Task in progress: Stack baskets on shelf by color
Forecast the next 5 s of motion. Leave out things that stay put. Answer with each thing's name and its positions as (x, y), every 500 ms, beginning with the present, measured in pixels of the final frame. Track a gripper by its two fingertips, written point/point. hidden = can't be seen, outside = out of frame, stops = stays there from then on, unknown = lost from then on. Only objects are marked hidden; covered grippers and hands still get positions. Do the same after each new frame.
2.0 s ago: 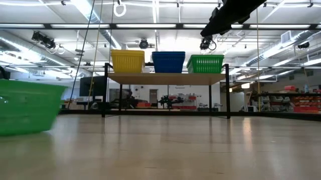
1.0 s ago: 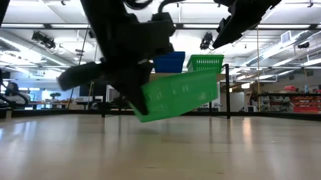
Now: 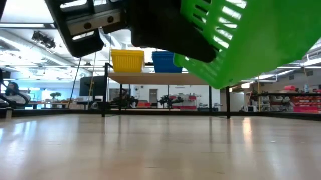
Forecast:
green plastic basket: (251, 28) (261, 28) (261, 33) (245, 44) (215, 49) (193, 37) (195, 28) (191, 12) (195, 15) (196, 16) (197, 24)
robot's left gripper: (213, 55)/(213, 55) (222, 47)/(222, 48) (220, 55)/(216, 57) (196, 52)/(185, 65) (172, 33)/(168, 47) (148, 52)/(149, 60) (128, 15)/(132, 21) (138, 15)/(143, 19) (180, 29)/(182, 28) (204, 21)/(206, 18) (187, 41)/(189, 40)
robot's right gripper: outside outside outside (310, 16)/(307, 17) (257, 36)/(256, 37) (210, 16)/(210, 15) (205, 23)/(204, 23) (194, 1)/(194, 0) (194, 8)/(194, 8) (194, 7)/(194, 7) (194, 18)/(194, 18)

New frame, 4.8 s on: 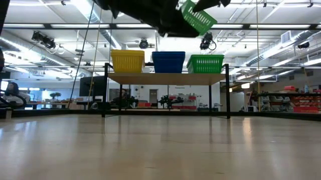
green plastic basket: (196, 18) (198, 34) (194, 34) (198, 41) (204, 49) (206, 51) (205, 53) (205, 54) (203, 52) (203, 53) (203, 58)
robot's left gripper: (197, 34)/(199, 32) (184, 42)/(186, 40) (161, 37)/(163, 36) (146, 32)/(147, 31) (138, 26)/(140, 23) stops
robot's right gripper: (194, 11)/(194, 11) (195, 28)/(195, 28) (193, 29)/(193, 28) (191, 32)/(191, 31) (199, 42)/(199, 42) (202, 44)/(202, 44) (203, 45)/(203, 44) (204, 45)/(204, 44) (202, 42)/(202, 42) (205, 42)/(205, 42) (205, 45)/(205, 44)

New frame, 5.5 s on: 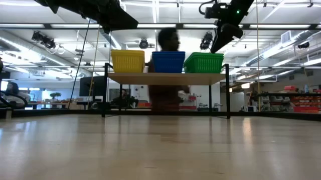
robot's left gripper: (137, 27)/(138, 24) (137, 27)/(138, 24) (137, 27)/(138, 24) (137, 25)/(138, 21) (116, 13)/(115, 10) (92, 21)/(92, 20) (81, 25)/(81, 25) (73, 19)/(73, 19) (70, 17)/(70, 17) (68, 20)/(68, 19) (73, 37)/(73, 37)
robot's right gripper: (212, 53)/(211, 51) (215, 56)/(214, 55) (217, 57)/(216, 56) (212, 52)/(212, 51) (224, 29)/(223, 32) (247, 50)/(246, 51) (257, 40)/(257, 40) (249, 38)/(249, 38) (246, 39)/(246, 39) (246, 35)/(246, 35) (245, 43)/(244, 43)

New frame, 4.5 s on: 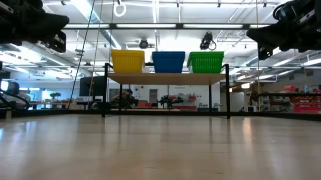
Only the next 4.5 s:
robot's left gripper: (68, 20)/(68, 19) (73, 37)/(73, 37) (73, 34)/(73, 34) stops
robot's right gripper: (246, 35)/(246, 35) (245, 43)/(244, 43) (246, 54)/(246, 54) stops

